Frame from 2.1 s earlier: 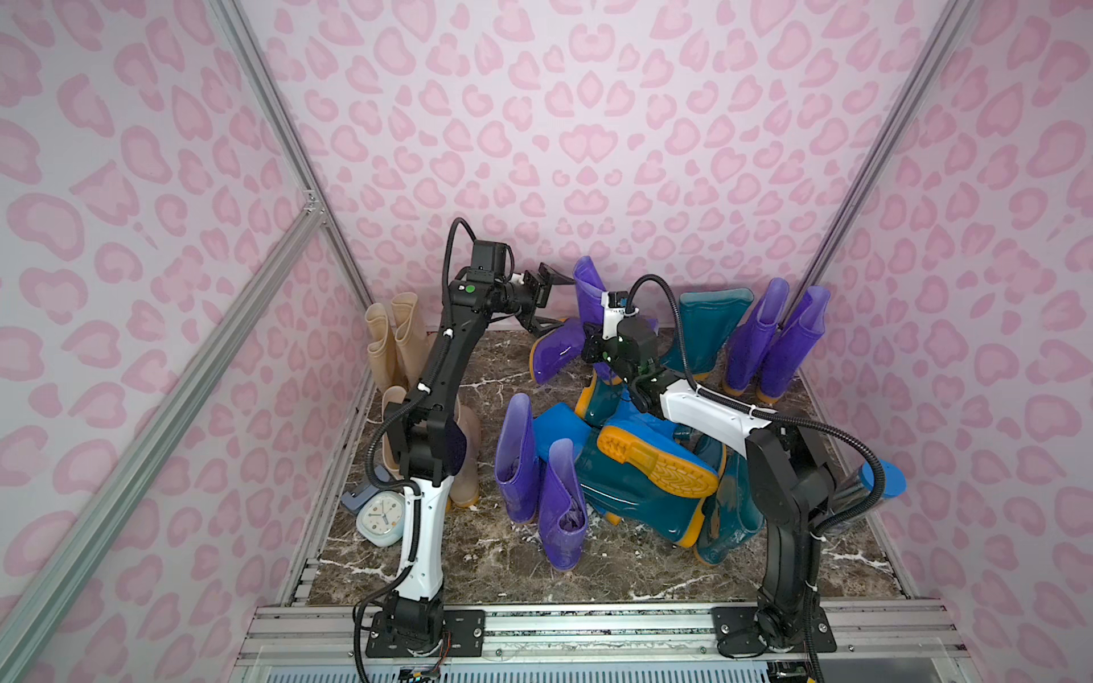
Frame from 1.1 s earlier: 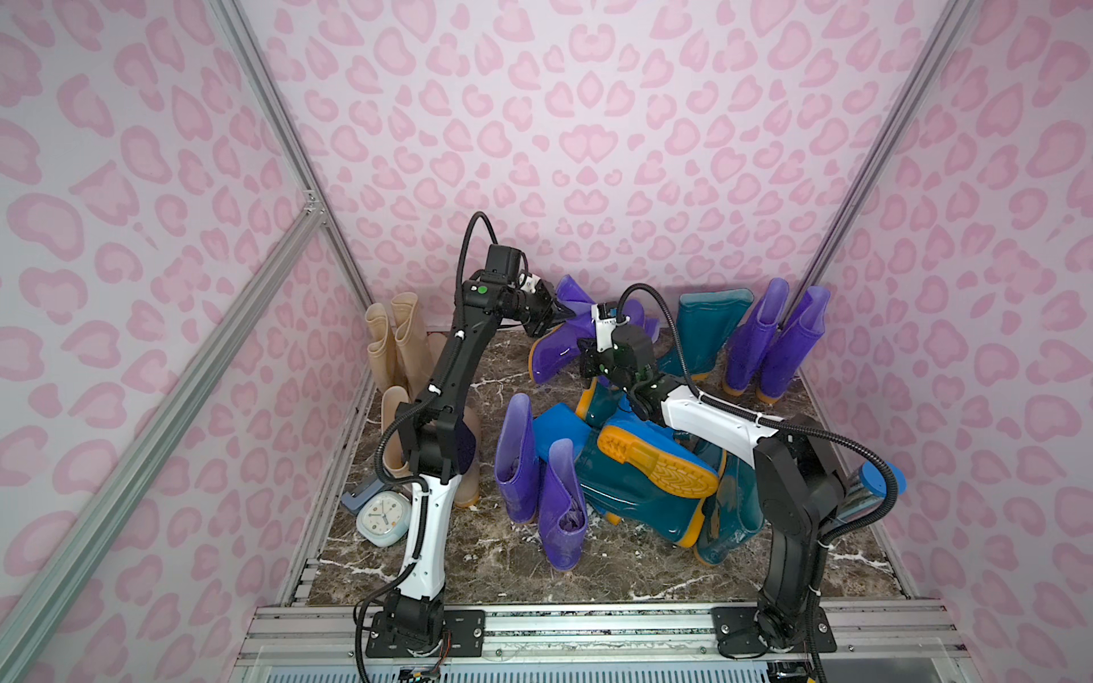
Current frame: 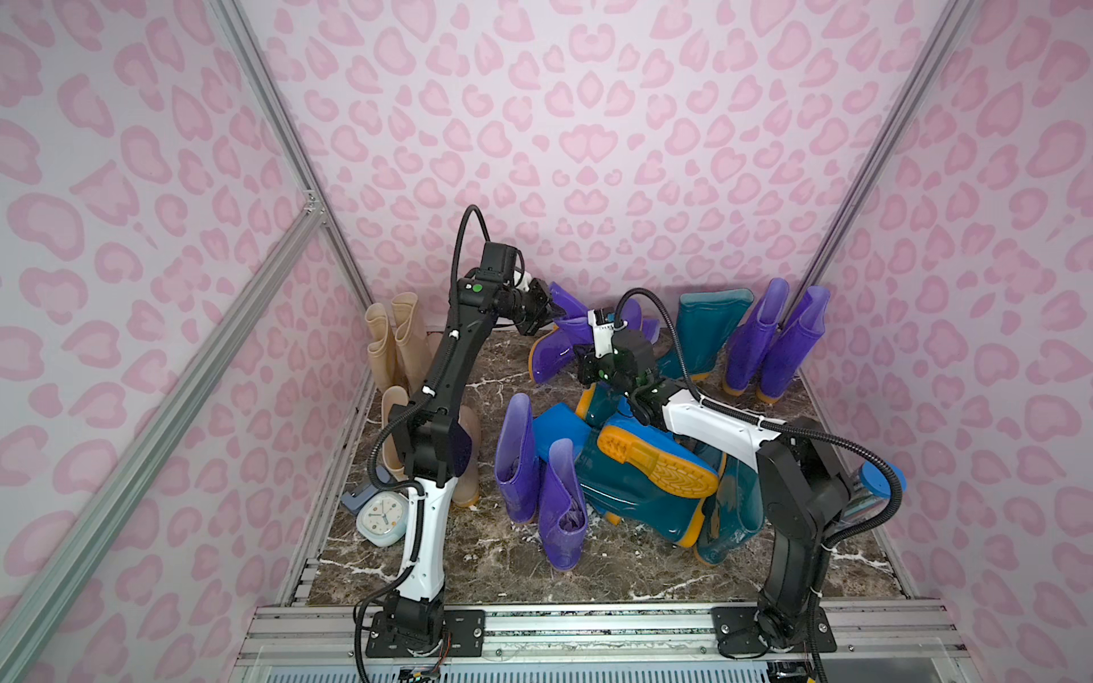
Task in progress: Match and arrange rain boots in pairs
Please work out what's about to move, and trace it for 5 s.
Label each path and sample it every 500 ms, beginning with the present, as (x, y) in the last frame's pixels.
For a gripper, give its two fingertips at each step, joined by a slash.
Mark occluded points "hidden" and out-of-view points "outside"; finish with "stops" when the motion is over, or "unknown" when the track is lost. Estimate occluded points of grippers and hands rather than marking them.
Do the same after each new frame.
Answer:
purple rain boot: (591, 324) (564, 318) (498, 319) (490, 327) (488, 343) (483, 355) (490, 356) stops
robot's left gripper: (565, 313)/(565, 313) (538, 278)/(539, 276) (500, 281)/(500, 280) (486, 289)/(487, 288) (479, 311)/(480, 310) (488, 324)/(489, 323) (477, 335)/(489, 325) (495, 311)/(511, 298) (507, 303)/(523, 292) (522, 307)/(537, 297) (534, 314)/(550, 305)
robot's right gripper: (573, 347)/(576, 346) (614, 305)/(635, 302) (620, 317)/(640, 315) (616, 327)/(635, 324) (621, 327)/(641, 325) (626, 321)/(652, 320) (625, 335)/(651, 339) (628, 342)/(651, 350) (623, 332)/(624, 332) (583, 305)/(584, 306) (559, 299)/(571, 301)

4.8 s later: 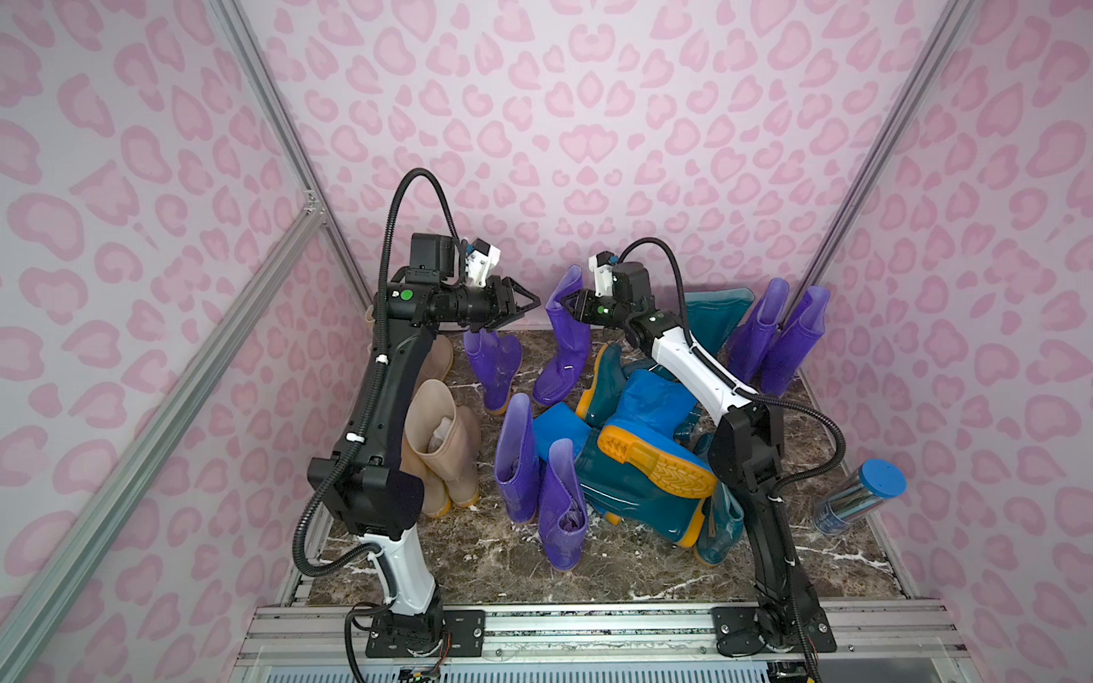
purple rain boot: (565, 338) (567, 338) (569, 338) (574, 336) (584, 316) (599, 339) (597, 347) (601, 352) (608, 368) (600, 374) (603, 355)
robot's left gripper: (525, 312)/(540, 302) (540, 324)/(559, 319) (544, 320)/(578, 320) (571, 305)/(573, 305) (578, 276)/(580, 276) (594, 295)/(595, 295) (600, 302)/(601, 303) (605, 309)/(606, 310) (617, 321)/(617, 322) (619, 328)/(620, 329) (586, 301)/(602, 304)
robot's right gripper: (560, 301)/(569, 302) (599, 272)/(614, 276) (635, 287)/(654, 290) (627, 295)/(645, 292) (626, 325)/(642, 312) (634, 344)/(643, 320) (626, 362)/(619, 339) (645, 358)/(637, 333) (652, 351)/(644, 323) (623, 362)/(620, 355) (637, 342)/(637, 341)

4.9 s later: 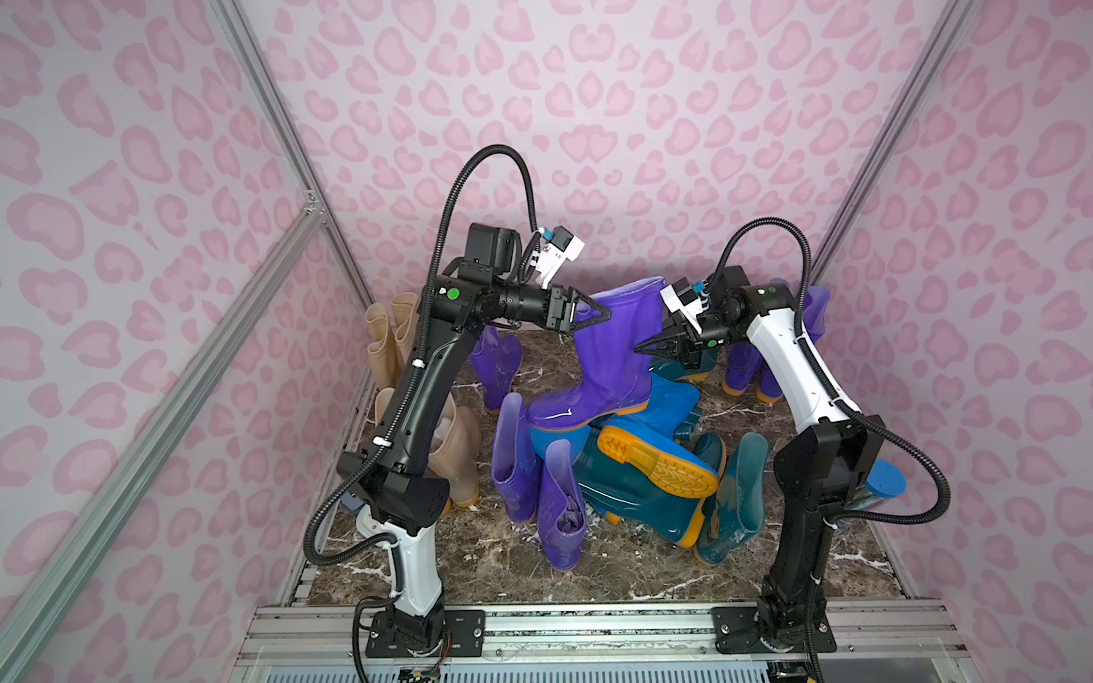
purple rain boot: (495, 359) (495, 359) (495, 359) (495, 359) (495, 359) (495, 359) (495, 359) (500, 356) (511, 348) (523, 341) (527, 338)
purple rain boot: (603, 360) (603, 336) (597, 305) (585, 290) (566, 307) (555, 321) (559, 324) stops
robot's left gripper: (594, 310)/(609, 315) (572, 288)/(593, 289) (562, 293)/(587, 293) (506, 314)/(536, 310) (490, 321)/(519, 315) (475, 319)/(511, 313) (459, 332)/(501, 332) (476, 341)/(491, 341) (504, 318)/(506, 318) (540, 316)/(545, 315) (521, 302)/(541, 298)
robot's right gripper: (635, 348)/(634, 347) (629, 325)/(629, 324) (612, 290)/(613, 290) (592, 289)/(593, 289) (559, 309)/(560, 309) (562, 336)/(568, 336) (552, 324)/(574, 320) (558, 311)/(583, 305) (588, 317)/(613, 313) (594, 328)/(618, 324) (611, 325)/(636, 321)

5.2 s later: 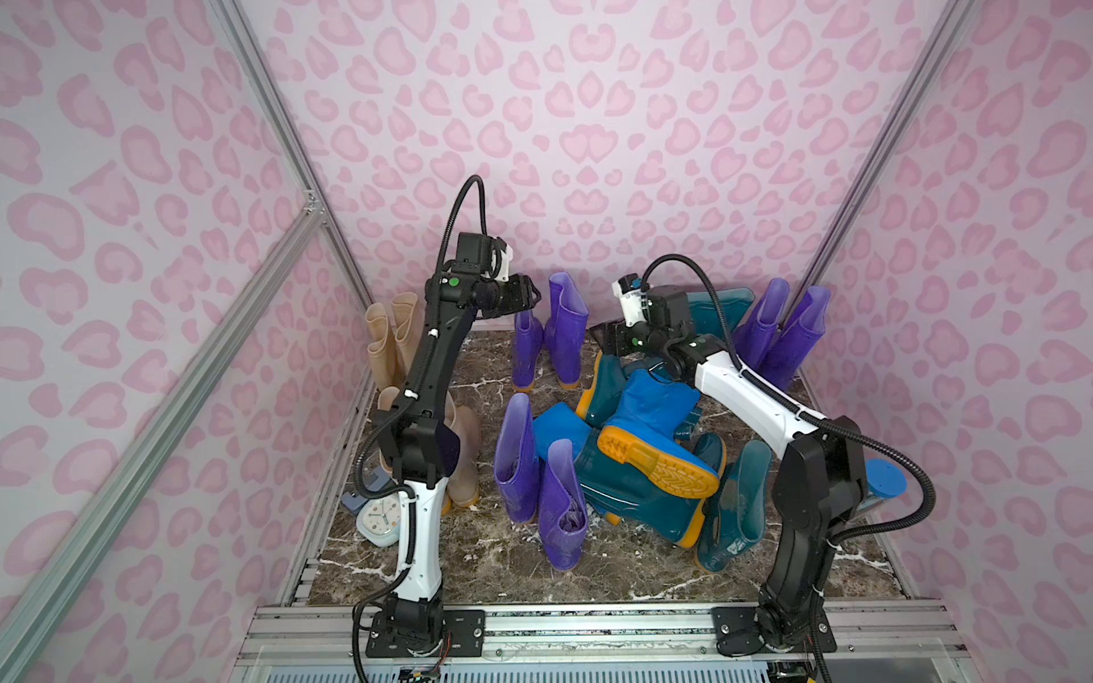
teal rain boot: (734, 509) (731, 509) (729, 509) (729, 509) (734, 509) (734, 509) (734, 509) (734, 509) (739, 506) (765, 483) (765, 451)
robot's left gripper: (519, 301)/(541, 296) (481, 316)/(511, 312) (475, 330)/(505, 325) (480, 325)/(509, 321) (506, 336)/(538, 341) (582, 367)/(610, 380) (586, 373)/(615, 387) (563, 374)/(593, 388) stops
robot's right gripper: (590, 331)/(615, 323) (560, 342)/(582, 335) (553, 333)/(553, 333) (547, 329)/(562, 327) (604, 330)/(626, 326) (685, 344)/(715, 345) (747, 366)/(780, 372) (738, 431)/(778, 439) (737, 466)/(756, 470) (774, 442)/(776, 443) (784, 410)/(787, 410)

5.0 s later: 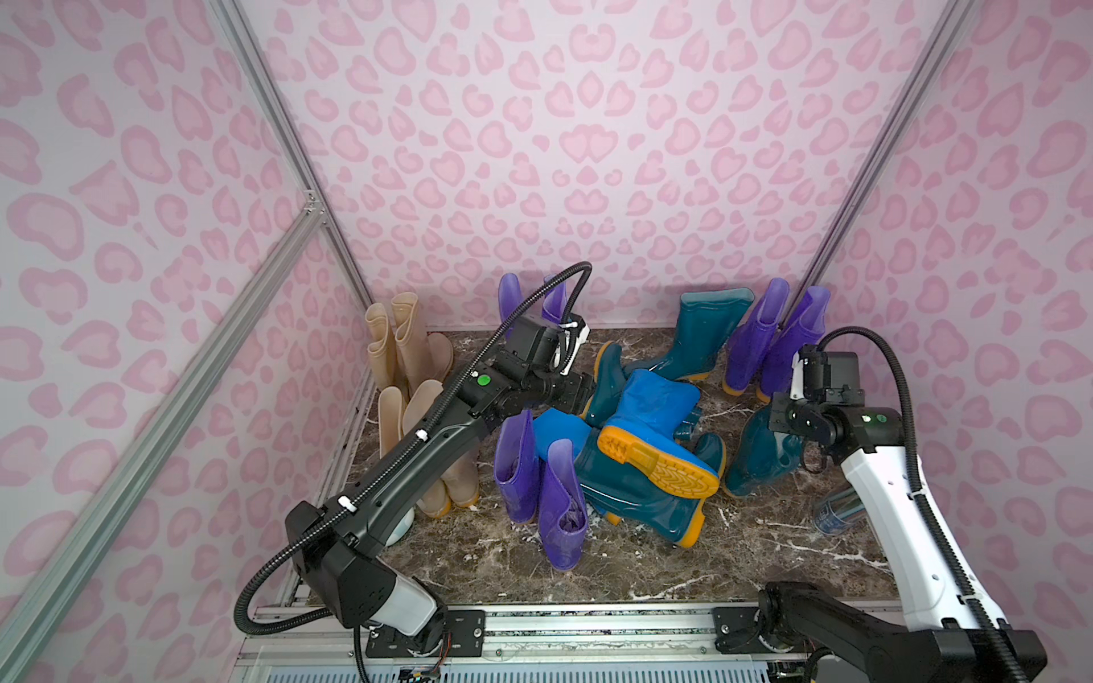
robot's left gripper: (565, 375)/(595, 388) (565, 375)/(594, 388) (563, 373)/(593, 386) (563, 374)/(593, 386) (563, 373)/(593, 386) (563, 374)/(593, 386) (563, 374)/(593, 386) (563, 375)/(593, 387) (559, 372)/(589, 384) (555, 371)/(585, 383) (542, 381)/(574, 394)
robot's right gripper: (784, 410)/(787, 410) (790, 407)/(804, 409) (807, 389)/(843, 396) (726, 415)/(778, 426) (748, 393)/(805, 410) (760, 433)/(802, 449) (799, 418)/(801, 418) (793, 408)/(815, 413) (806, 381)/(848, 390) (664, 405)/(702, 403) (668, 388)/(704, 398)

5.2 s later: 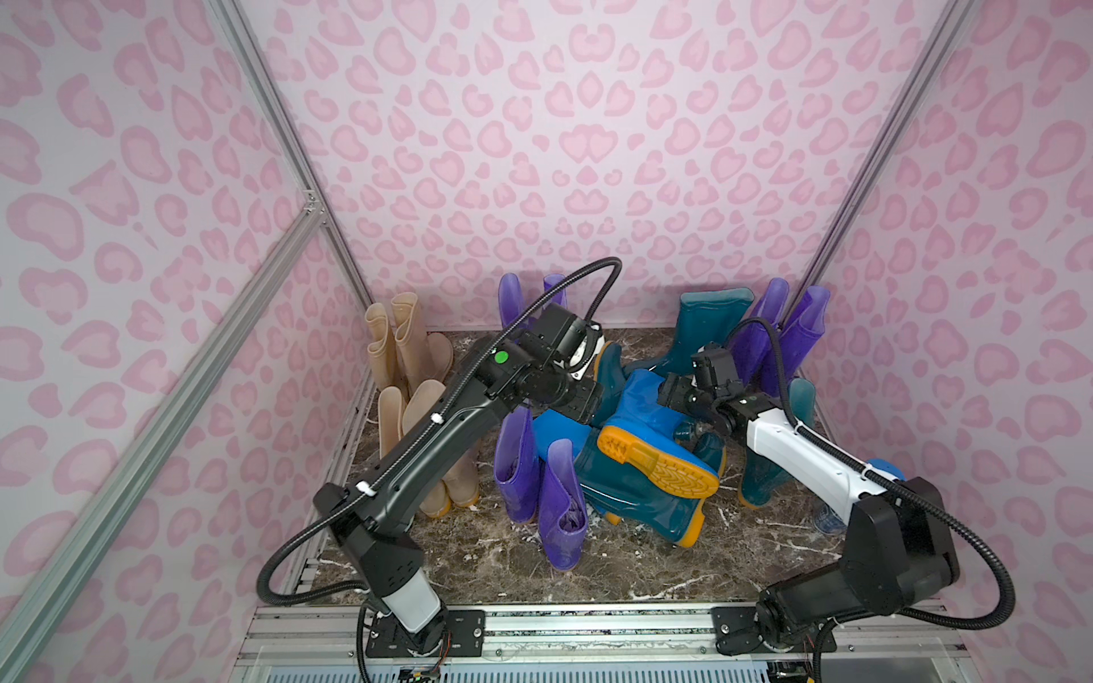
blue rain boot with yellow sole: (654, 434) (656, 435) (650, 434) (644, 427) (652, 439) (654, 436) (640, 407) (597, 363) (558, 350) stops
robot's left gripper: (569, 391)/(600, 406) (620, 388)/(645, 400) (611, 418)/(634, 425) (593, 386)/(620, 393) (596, 377)/(621, 379) (633, 388)/(636, 388) (634, 364)/(636, 364) (570, 310)/(572, 310) (549, 319)/(551, 319) stops
robot's right gripper: (662, 388)/(697, 401) (673, 412)/(702, 429) (663, 413)/(673, 419) (651, 403)/(653, 403) (672, 431)/(674, 430) (667, 430)/(673, 428) (681, 390)/(710, 386) (714, 376)/(743, 383) (694, 432)/(731, 445) (685, 440)/(711, 456) (677, 426)/(678, 426)

